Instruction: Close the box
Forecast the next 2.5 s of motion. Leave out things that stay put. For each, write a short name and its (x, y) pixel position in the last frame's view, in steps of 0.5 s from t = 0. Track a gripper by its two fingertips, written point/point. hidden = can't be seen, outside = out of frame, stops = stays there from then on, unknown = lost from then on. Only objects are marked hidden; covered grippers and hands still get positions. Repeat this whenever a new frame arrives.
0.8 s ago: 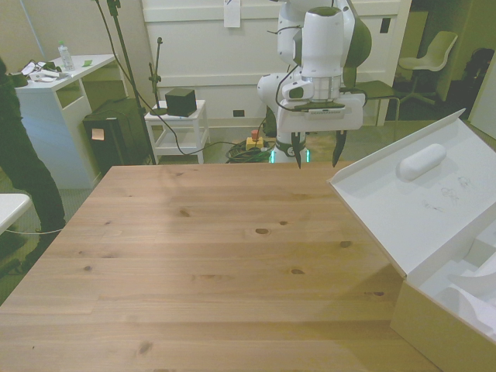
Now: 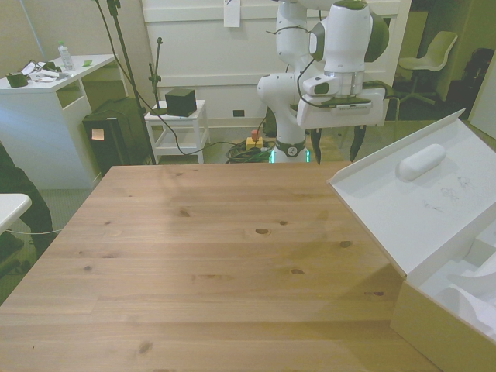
cardboard box with hinged lid: (436, 239) (436, 238) (444, 239) (450, 252) (454, 271) (457, 290)
robot gripper: (319, 164)/(351, 161) (349, 160)/(385, 155) (392, 164)/(434, 158) (405, 163)/(450, 157) (396, 164)/(440, 158) (387, 165)/(430, 160)

